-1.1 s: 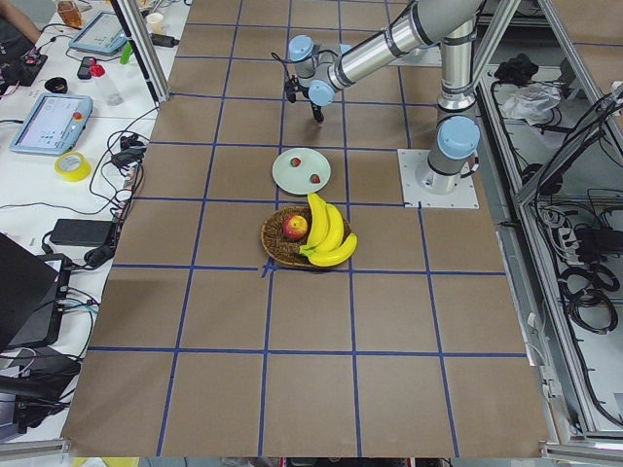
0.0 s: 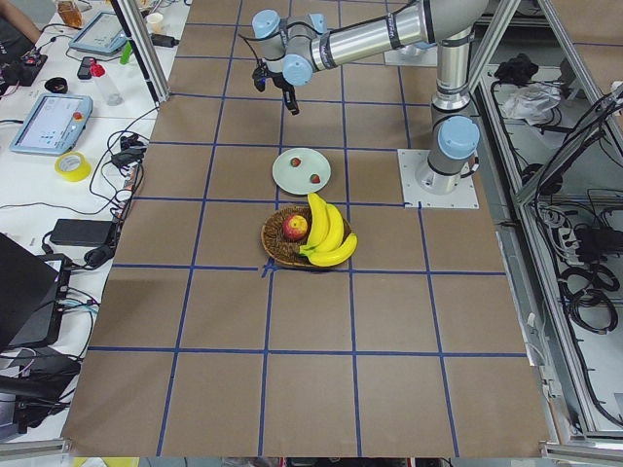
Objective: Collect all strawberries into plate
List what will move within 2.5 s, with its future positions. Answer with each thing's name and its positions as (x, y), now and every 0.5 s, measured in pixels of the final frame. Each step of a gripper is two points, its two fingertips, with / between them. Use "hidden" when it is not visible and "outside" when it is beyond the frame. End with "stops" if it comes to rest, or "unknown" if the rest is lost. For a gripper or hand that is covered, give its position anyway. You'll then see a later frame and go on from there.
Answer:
red strawberry: (295, 112) (289, 139) (299, 153) (311, 166) stops
robot's left gripper: (296, 115)/(296, 109) (289, 142)/(289, 135) (293, 162)/(293, 156) (285, 162)/(284, 147) (270, 129)/(270, 110) (280, 86)/(279, 67)

